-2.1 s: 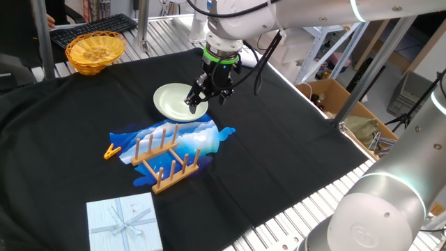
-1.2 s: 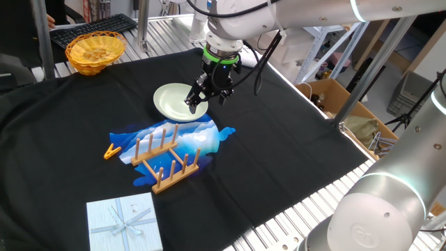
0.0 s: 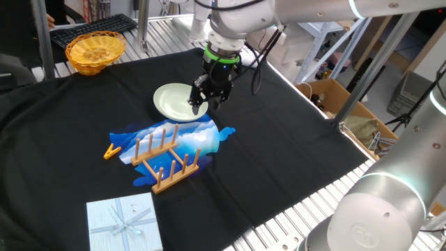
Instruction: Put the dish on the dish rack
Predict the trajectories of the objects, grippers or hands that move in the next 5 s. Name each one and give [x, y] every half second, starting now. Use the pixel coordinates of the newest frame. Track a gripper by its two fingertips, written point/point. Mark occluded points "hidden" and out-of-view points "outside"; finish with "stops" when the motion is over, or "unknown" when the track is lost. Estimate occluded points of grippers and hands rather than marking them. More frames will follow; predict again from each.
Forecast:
gripper: [194, 113]/[215, 109] [199, 113]/[207, 113] [203, 114]/[203, 114] [200, 115]/[200, 115] [196, 113]/[196, 113] [187, 111]/[187, 111] [178, 105]/[178, 105] [173, 102]/[173, 102] stops

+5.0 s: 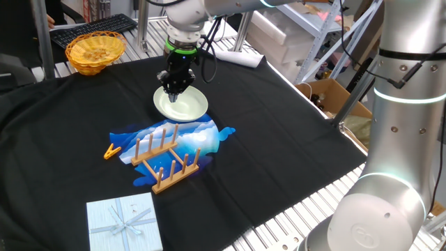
gripper: [171, 101]/[171, 101] [171, 101]/[173, 101] [168, 101]/[174, 100] [166, 102]/[177, 100] [167, 101]/[173, 100] [160, 100]/[165, 99] [158, 103]/[163, 102] [155, 105]/[162, 103] [151, 107]/[162, 104] [153, 109]/[163, 106] [154, 110]/[164, 106]

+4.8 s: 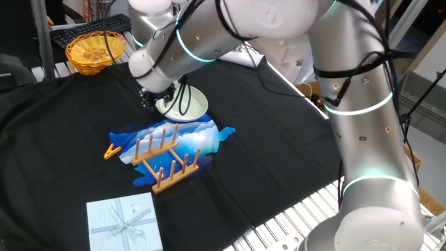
pale green dish: [180, 102] [180, 102] [181, 103] [183, 104] [185, 105] [187, 106] [187, 105] [187, 103] [187, 103] [188, 102] [189, 100]
gripper: [153, 109]/[164, 106] [155, 111]/[165, 107] [158, 112]/[168, 108] [158, 112]/[168, 109] [161, 112]/[164, 110] [163, 108]/[164, 107] [162, 107]/[163, 107] [162, 105]/[163, 104] [162, 103]/[163, 103] [162, 102]/[163, 101] [164, 97]/[165, 97]

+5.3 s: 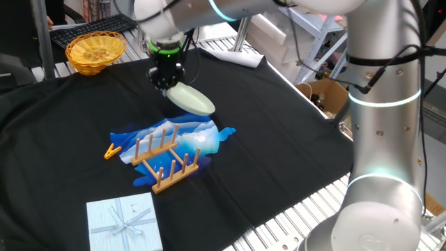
pale green dish: [190, 98] [191, 97] [192, 96] [192, 98] [191, 105] [189, 107] stops

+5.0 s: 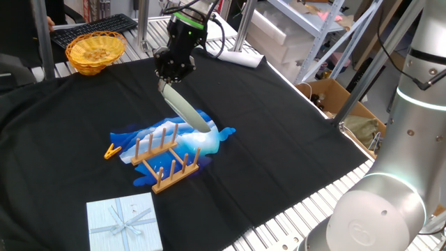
pale green dish: [186, 108] [186, 108] [184, 110] [180, 110] [175, 110] [171, 114] [170, 118] [168, 122] [166, 123] [165, 127] [165, 130]
gripper: [161, 92]/[162, 92] [161, 92]/[162, 92] [159, 92]/[160, 92] [155, 89]/[156, 89] [150, 90]/[151, 90] [145, 94]/[146, 94] [144, 97]/[145, 97] [143, 99]/[144, 100] [142, 100]/[144, 100] [142, 102]/[143, 103] [141, 105]/[142, 106]

